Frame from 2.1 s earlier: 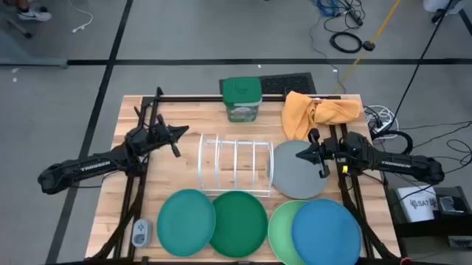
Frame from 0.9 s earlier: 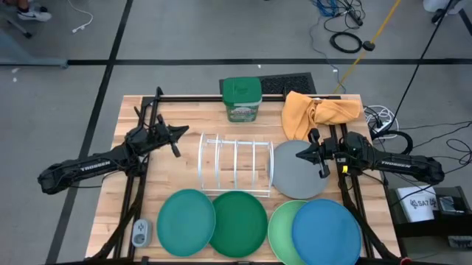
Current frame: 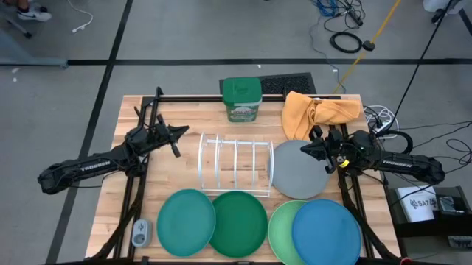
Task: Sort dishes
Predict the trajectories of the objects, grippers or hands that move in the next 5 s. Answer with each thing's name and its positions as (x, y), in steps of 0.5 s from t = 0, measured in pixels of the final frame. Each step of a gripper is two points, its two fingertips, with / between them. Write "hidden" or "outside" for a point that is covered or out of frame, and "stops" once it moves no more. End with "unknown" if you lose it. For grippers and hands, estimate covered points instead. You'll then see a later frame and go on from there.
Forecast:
blue plate: (327, 233) (327, 233) (327, 233) (327, 233) (327, 233) (327, 233) (327, 233) (324, 234) (318, 235) (309, 221) (297, 199)
robot's left gripper: (189, 127)/(189, 127) (189, 127)/(189, 127) (187, 126)/(187, 126) (189, 141)/(189, 141) stops
robot's right gripper: (301, 149)/(300, 149) (304, 139)/(304, 138) (301, 149)/(301, 149) (290, 166)/(289, 162) (311, 200)/(311, 191) (313, 208)/(313, 198) (312, 208)/(310, 199) (312, 205)/(311, 201) (312, 203)/(312, 203) (311, 186)/(311, 186) (306, 165)/(306, 165)

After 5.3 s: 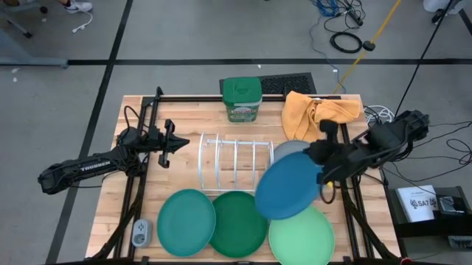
blue plate: (289, 185) (275, 181) (260, 177) (255, 171) (257, 164) (259, 157) (244, 148) (225, 142) (212, 142) (204, 144) (206, 147)
robot's right gripper: (303, 151)/(303, 151) (290, 135)/(290, 135) (272, 134)/(272, 134) (260, 126)/(260, 126) (258, 114)/(258, 114) (263, 111)/(263, 111) (253, 102)/(253, 102) (226, 96)/(226, 96) (210, 101)/(210, 101) (208, 107)/(208, 107) (208, 108)/(208, 108)

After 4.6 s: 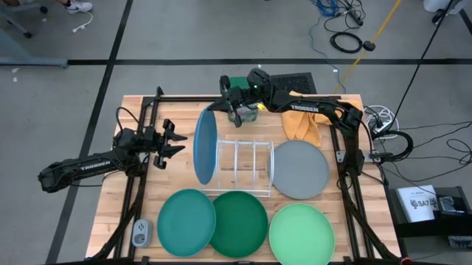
blue plate: (205, 146) (206, 147) (205, 149) (211, 146) (210, 157) stops
robot's right gripper: (208, 108)/(208, 108) (208, 109)/(208, 109) (210, 113)/(210, 113) (211, 117)/(210, 112) (209, 128)/(206, 119) (233, 119)/(231, 108) (281, 142)/(281, 134) (287, 175)/(290, 169) (280, 194)/(284, 185) (278, 192)/(282, 185) (282, 187)/(282, 186)

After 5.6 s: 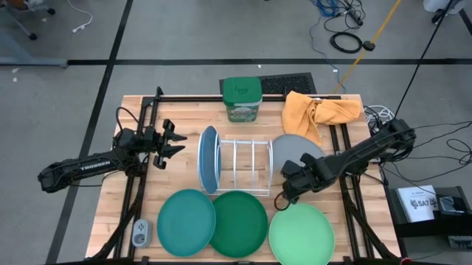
gray plate: (297, 163) (287, 139) (277, 116) (251, 115) (226, 134) (220, 149) (220, 158) (220, 166) (222, 158) stops
robot's right gripper: (289, 179)/(289, 179) (286, 159)/(286, 159) (277, 142)/(277, 142) (249, 149)/(249, 149) (220, 173)/(220, 173) (211, 184)/(211, 184) (210, 188)/(210, 188) (209, 192)/(213, 183) (228, 187)/(235, 176) (252, 221)/(258, 209) (256, 227)/(259, 218)

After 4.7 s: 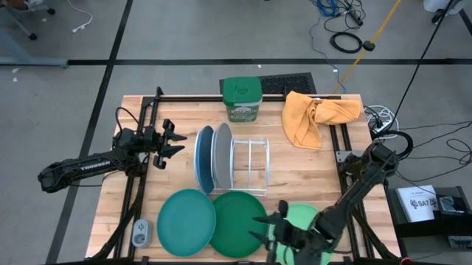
light green plate: (302, 236) (302, 236) (302, 236) (302, 236) (294, 240) (297, 227) (274, 197) (252, 170) (241, 166) (237, 160) (236, 153)
robot's right gripper: (248, 231)/(251, 219) (273, 221)/(277, 213) (294, 213)/(295, 204) (287, 209)/(287, 201) (287, 210)/(287, 208) (295, 194)/(295, 194) (279, 168)/(279, 168) (265, 140)/(265, 140) (239, 140)/(239, 140) (235, 123)/(235, 123) (233, 122)/(233, 122)

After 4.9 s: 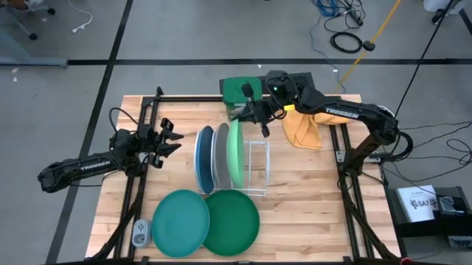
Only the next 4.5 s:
light green plate: (235, 153) (240, 153) (240, 150) (240, 154) (240, 162) stops
robot's right gripper: (232, 121)/(232, 121) (237, 124)/(236, 123) (237, 128)/(234, 120) (238, 130)/(235, 119) (239, 153)/(236, 141) (235, 148)/(235, 136) (221, 158)/(225, 148) (209, 159)/(216, 150) (209, 159)/(215, 154) (212, 158)/(214, 157)

